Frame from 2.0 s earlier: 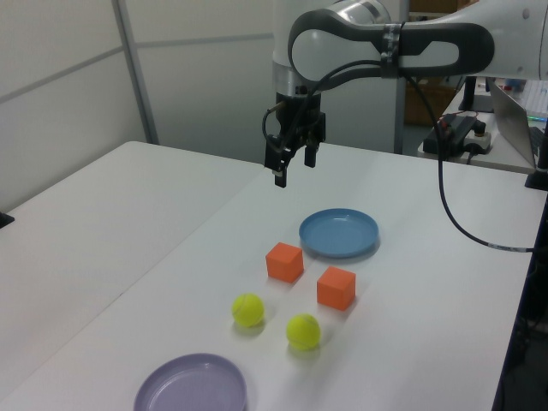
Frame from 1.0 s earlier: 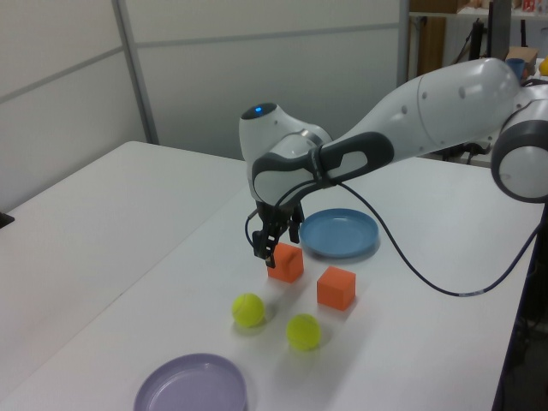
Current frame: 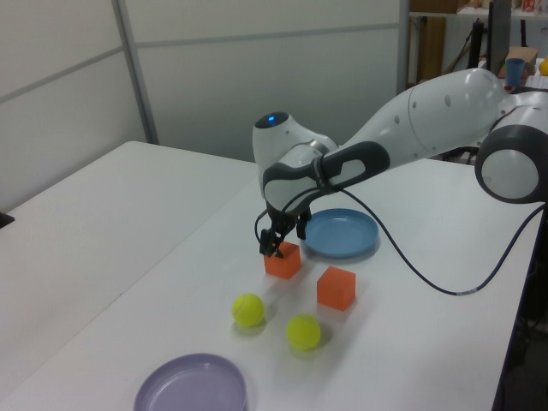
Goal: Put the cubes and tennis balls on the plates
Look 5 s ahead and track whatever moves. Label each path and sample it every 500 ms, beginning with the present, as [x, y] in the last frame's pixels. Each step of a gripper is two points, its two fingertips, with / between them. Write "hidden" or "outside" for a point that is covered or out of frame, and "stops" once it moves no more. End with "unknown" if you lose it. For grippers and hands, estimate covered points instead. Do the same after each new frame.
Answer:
orange cube: [283, 259] [280, 258] [279, 258] [280, 258] [282, 237] [321, 218] [332, 228] stops
orange cube: [337, 288] [337, 288] [337, 288] [337, 288] [337, 288] [337, 288] [337, 288] [337, 288] [337, 288] [335, 289] [333, 222]
gripper: [301, 239]/[279, 261] [301, 236]/[279, 257] [298, 235]/[275, 256] [299, 250]/[277, 271] [286, 244]/[271, 257] [336, 212]/[321, 224] [344, 224]/[325, 239] [342, 204]/[319, 221] [337, 262]/[318, 284] [355, 292]/[338, 315] [344, 227]/[331, 241]

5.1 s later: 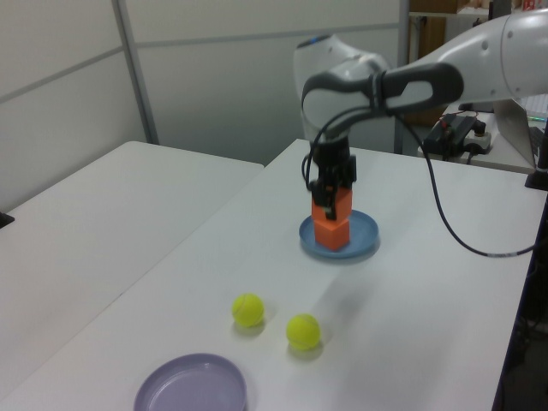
yellow tennis ball: [248, 310] [248, 310] [248, 310] [248, 310] [248, 310] [248, 310] [249, 309] [249, 306] [225, 335] [203, 371] [198, 381]
gripper: [346, 208]/[332, 222] [346, 206]/[332, 217] [339, 209]/[323, 220] [350, 209]/[331, 222] [354, 176]/[329, 192] [289, 232]/[268, 253] [258, 294]/[236, 323] [258, 300]/[243, 321] [231, 330]/[213, 354] [208, 368]/[189, 398] [208, 332]/[179, 370]

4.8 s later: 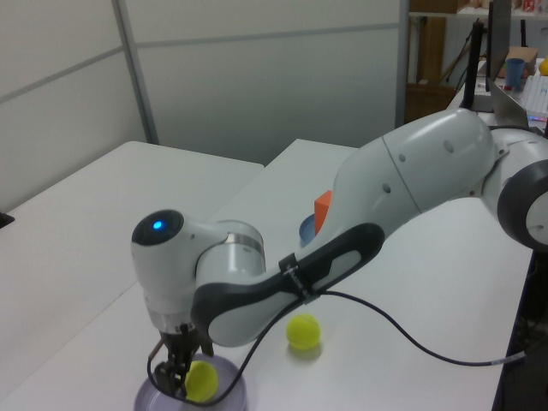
yellow tennis ball: [199, 381] [196, 381] [196, 381] [196, 381] [196, 381] [196, 381] [196, 381] [196, 381] [196, 381] [183, 370] [180, 367]
yellow tennis ball: [303, 331] [303, 331] [305, 331] [310, 335] [307, 338] [302, 339] [302, 337] [292, 324] [226, 363] [201, 391] [207, 395]
gripper: [206, 358]/[182, 393] [249, 282]/[223, 316] [301, 296]/[279, 327] [314, 315]/[296, 348] [330, 330]/[316, 360] [322, 331]/[312, 354] [311, 315]/[298, 351] [301, 320]/[292, 346] [232, 346]/[223, 379] [202, 382]/outside [202, 352]/[183, 396]

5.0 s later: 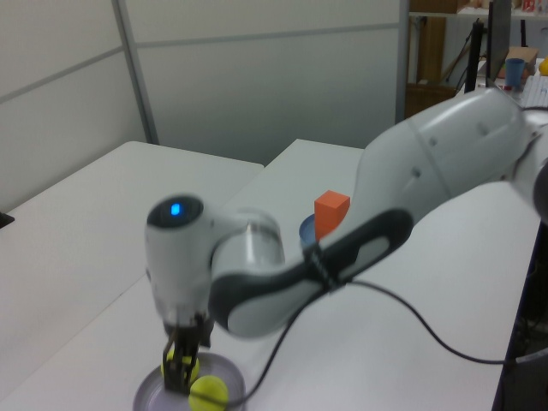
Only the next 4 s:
yellow tennis ball: [208, 396] [213, 392] [218, 391] [224, 390] stops
gripper: [203, 347]/[183, 391] [275, 221]/[245, 249] [316, 185]/[283, 208] [323, 172]/[291, 194] [327, 164]/[295, 184] [327, 163]/[296, 183] [330, 164]/[305, 187] stops

